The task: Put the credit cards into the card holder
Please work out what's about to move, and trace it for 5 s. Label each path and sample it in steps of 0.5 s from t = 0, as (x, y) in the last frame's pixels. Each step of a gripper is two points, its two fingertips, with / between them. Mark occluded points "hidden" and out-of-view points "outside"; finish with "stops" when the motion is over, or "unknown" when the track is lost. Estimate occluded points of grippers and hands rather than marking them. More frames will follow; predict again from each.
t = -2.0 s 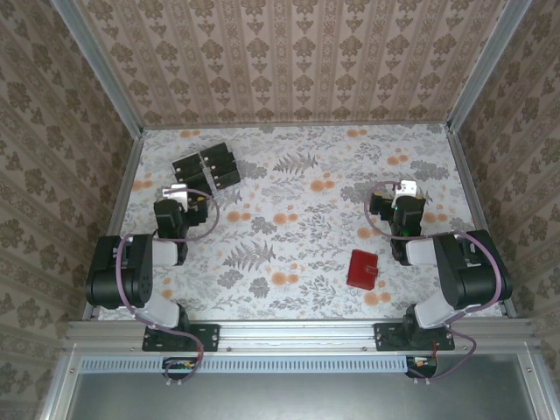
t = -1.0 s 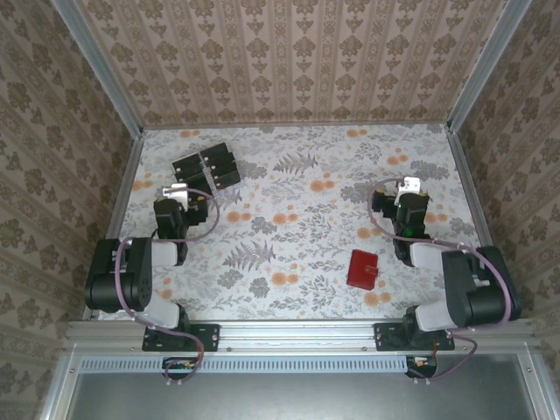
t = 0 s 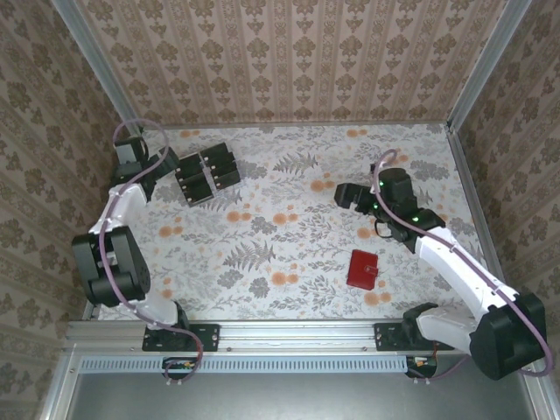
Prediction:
clear stand with black cards: (207, 174) (207, 174) (216, 173) (238, 172) (272, 173) (307, 174) (327, 174) stops
red card holder wallet: (362, 270) (362, 270) (362, 270) (362, 270) (362, 270) (362, 270) (361, 270) (358, 270) (315, 259) stops
robot's left gripper: (143, 172)/(169, 156) (160, 174)/(179, 155) (178, 165)/(195, 147) (206, 161)/(223, 145) (248, 156)/(266, 143) (293, 159)/(311, 148) (266, 159)/(287, 148) (244, 179)/(268, 169) (235, 197)/(260, 187) (226, 204)/(252, 194) (225, 212)/(251, 202)
robot's right gripper: (341, 190)/(369, 195) (323, 206)/(351, 210) (326, 207)/(355, 211) (326, 207)/(355, 211) (337, 208)/(366, 214) (358, 209)/(386, 220) (367, 245)/(395, 256) (348, 261)/(372, 271) (305, 238)/(327, 247) (301, 236)/(325, 242) (313, 257)/(337, 263)

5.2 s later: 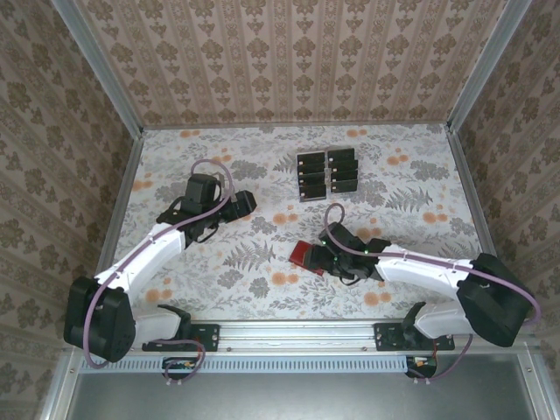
red card holder wallet: (310, 258) (298, 248) hidden (291, 244) (291, 244) (292, 244) (292, 244) (292, 242) (290, 239) stops
robot's left gripper: (225, 212)/(251, 202) (227, 213)/(253, 203) (216, 211)/(241, 198) (216, 217)/(240, 204) (219, 219)/(243, 207) (220, 221)/(244, 208) (220, 221)/(244, 208) (228, 220)/(251, 209) (250, 223)/(272, 212) (268, 221)/(286, 211) (283, 220)/(289, 217)
robot's right gripper: (309, 261)/(333, 267) (286, 264)/(310, 268) (262, 251)/(287, 252) (295, 239)/(310, 235) (290, 239)/(304, 236) (292, 242)/(304, 239) (298, 242)/(301, 241) (304, 240)/(305, 239) (302, 234)/(303, 234) (296, 230)/(297, 230) (294, 230)/(295, 230)

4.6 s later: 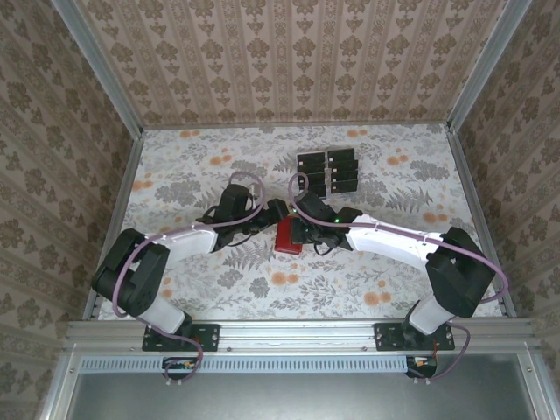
red card holder wallet: (289, 235) (289, 236) (289, 236) (288, 234) (287, 234) (288, 238) (288, 241) (287, 241) (284, 243) (281, 246) (279, 247)
robot's left gripper: (270, 220)/(287, 210) (287, 218)/(287, 218) (286, 218)/(287, 217) (285, 214)/(286, 214) (285, 211)/(286, 211) (276, 219)/(287, 214) (261, 226)/(279, 222) (265, 227)/(281, 223) (261, 238)/(268, 237) (239, 242)/(255, 240) (234, 242)/(251, 241)
robot's right gripper: (295, 230)/(296, 230) (295, 229)/(296, 229) (311, 229)/(312, 229) (298, 225)/(314, 228) (305, 236)/(313, 238) (307, 234)/(308, 234) (299, 226)/(299, 226) (297, 225)/(298, 225) (310, 235)/(311, 235) (314, 242)/(322, 244) (313, 233)/(326, 237)

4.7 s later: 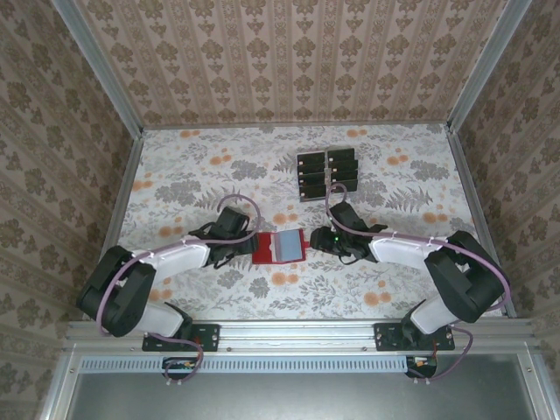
robot's left gripper: (236, 243)/(252, 241) (235, 233)/(255, 233) (238, 239)/(258, 239) (236, 249)/(253, 249) (235, 248)/(251, 248) (234, 247)/(253, 246) (238, 247)/(259, 247) (248, 249)/(270, 251) (253, 247)/(273, 249) stops
robot's right gripper: (313, 241)/(324, 244) (307, 222)/(321, 225) (290, 233)/(304, 235) (287, 238)/(299, 240) (284, 243)/(296, 244) (273, 239)/(285, 242) (269, 236)/(281, 241) (269, 235)/(281, 241) (269, 235)/(281, 241) (274, 229)/(287, 234) (283, 228)/(297, 233)

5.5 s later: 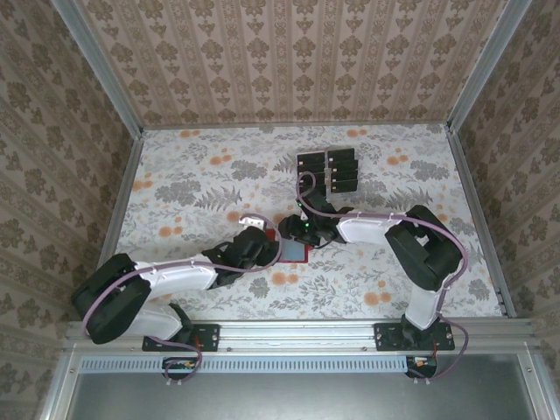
robot's left gripper: (253, 241)/(275, 244) (255, 245)/(278, 249) (257, 244)/(276, 247) (257, 243)/(277, 246) (258, 242)/(277, 245) (256, 244)/(276, 247) (232, 238)/(257, 239) (230, 242)/(256, 242) (247, 229)/(275, 231) (244, 236)/(273, 237) (243, 235)/(272, 237)
robot's right gripper: (280, 234)/(294, 238) (275, 234)/(288, 239) (277, 231)/(291, 237) (280, 231)/(295, 236) (287, 233)/(301, 238) (279, 234)/(293, 239) (254, 230)/(269, 235) (260, 227)/(275, 230) (304, 192)/(321, 193) (334, 177)/(352, 178) (339, 166)/(356, 167)

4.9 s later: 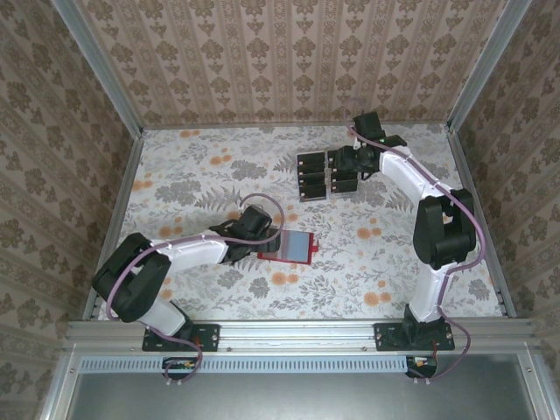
clear stand with black cards: (327, 174) (327, 174) (327, 174) (327, 173) (327, 173) (325, 180) (321, 189) (334, 179) (342, 173) stops
robot's right gripper: (341, 163)/(358, 164) (317, 183)/(332, 177) (311, 187)/(322, 177) (305, 186)/(315, 175) (307, 190)/(318, 179) (310, 197)/(321, 188) (306, 207)/(314, 197) (315, 190)/(322, 184) (319, 188)/(328, 184) stops

